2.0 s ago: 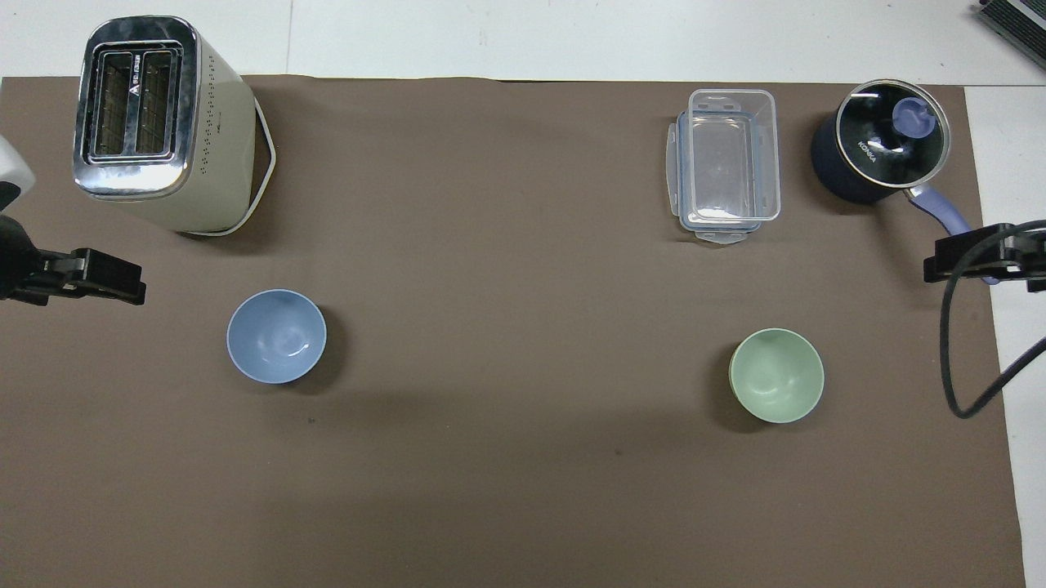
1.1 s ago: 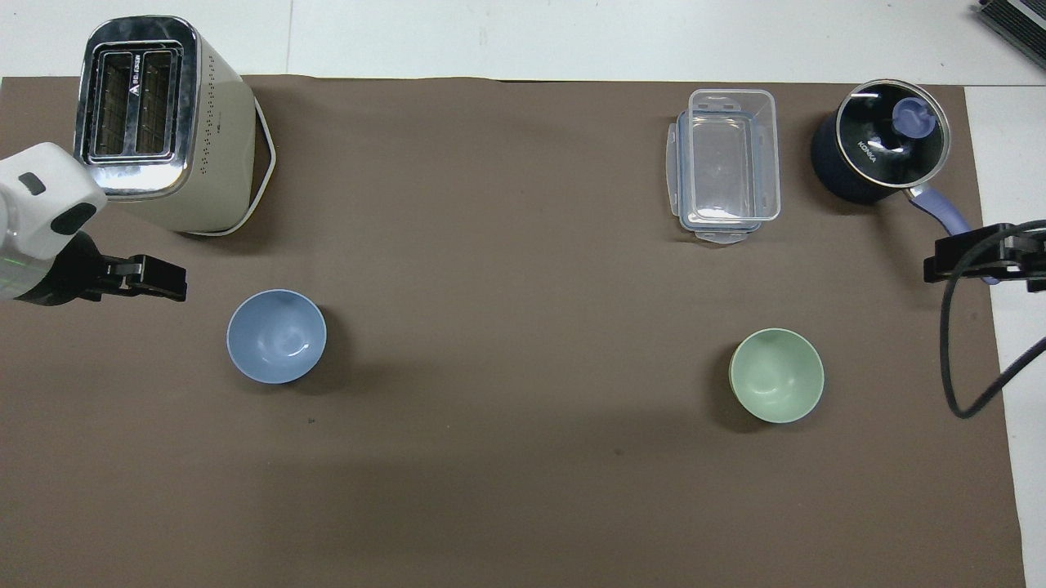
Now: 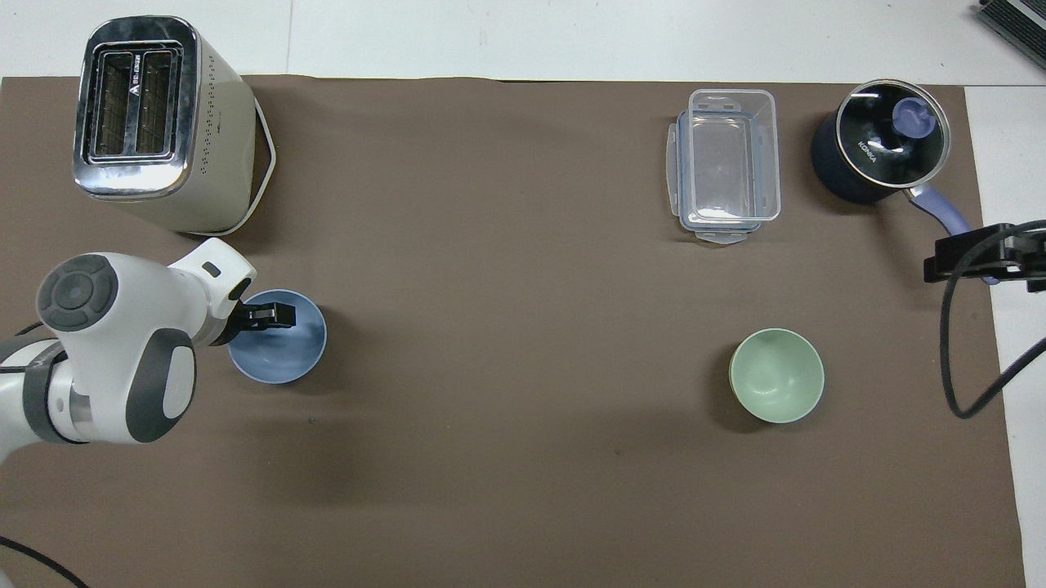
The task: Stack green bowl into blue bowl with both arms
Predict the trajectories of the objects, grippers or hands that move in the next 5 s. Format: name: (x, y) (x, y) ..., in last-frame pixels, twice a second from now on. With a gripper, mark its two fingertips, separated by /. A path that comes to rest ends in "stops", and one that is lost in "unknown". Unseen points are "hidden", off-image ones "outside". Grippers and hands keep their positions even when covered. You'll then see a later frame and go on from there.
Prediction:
blue bowl: (276, 336) (298, 315) (361, 326) (426, 357) (467, 392) (476, 401) stops
robot's left gripper: (287, 322)/(232, 327) (264, 318)/(260, 318) (313, 328)/(309, 328) (409, 365)/(405, 365) (454, 380)/(424, 380) (390, 316)/(326, 322) (239, 286)/(167, 285) (154, 281)/(67, 278) (135, 281)/(46, 280) stops
robot's right gripper: (1028, 280)/(931, 272) (1028, 280)/(931, 272) (1028, 280)/(931, 272) (1028, 280)/(931, 272) (1028, 280)/(931, 272) (1028, 280)/(931, 272) (1013, 301)/(919, 293) (945, 334)/(863, 327) (863, 362)/(798, 357) (839, 368)/(780, 362) (834, 374)/(777, 371)

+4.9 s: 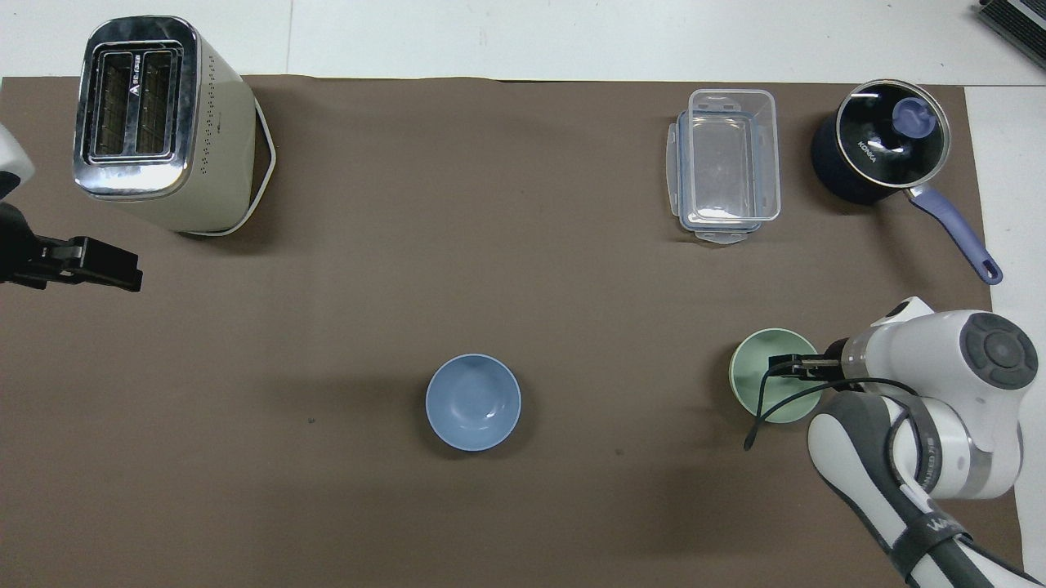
green bowl: (776, 376) (776, 376) (773, 374) (766, 370) (680, 369) (559, 384) (498, 397) (471, 408) stops
robot's right gripper: (834, 374)/(776, 370) (838, 374)/(783, 371) (817, 372)/(803, 372) (818, 370)/(816, 370) (733, 366)/(730, 366) (601, 382)/(598, 382) (548, 395)/(545, 395) (525, 405)/(522, 405) (526, 405)/(521, 405) (543, 394)/(507, 395) (644, 354)/(578, 348)

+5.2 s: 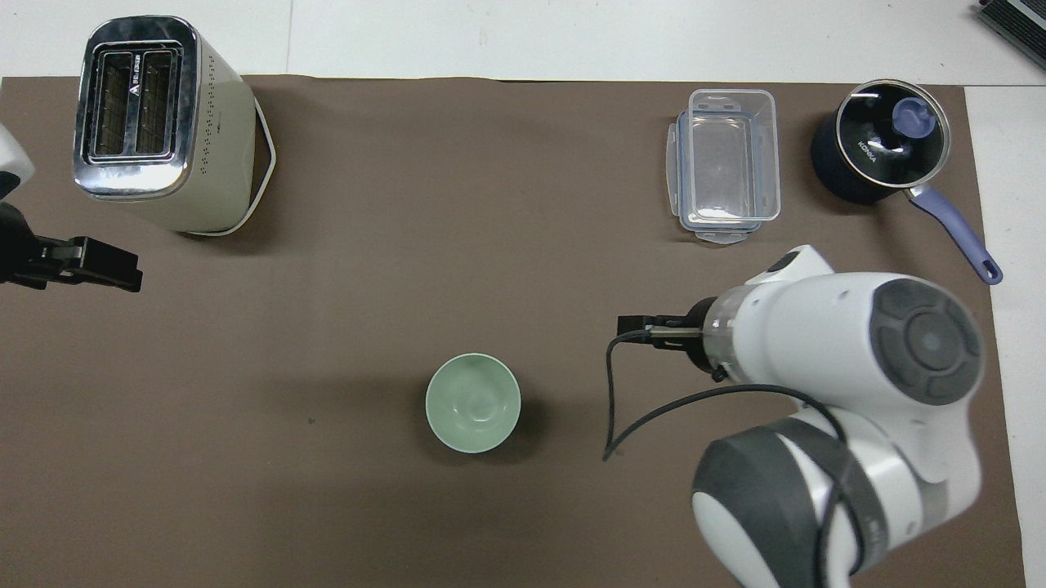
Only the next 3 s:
robot's right gripper: (698, 339)/(629, 333) (875, 273)/(792, 263) (976, 256)/(882, 240) (1000, 236)/(903, 223) (1012, 257)/(912, 246) (1010, 271)/(911, 259) (1011, 275)/(911, 263)

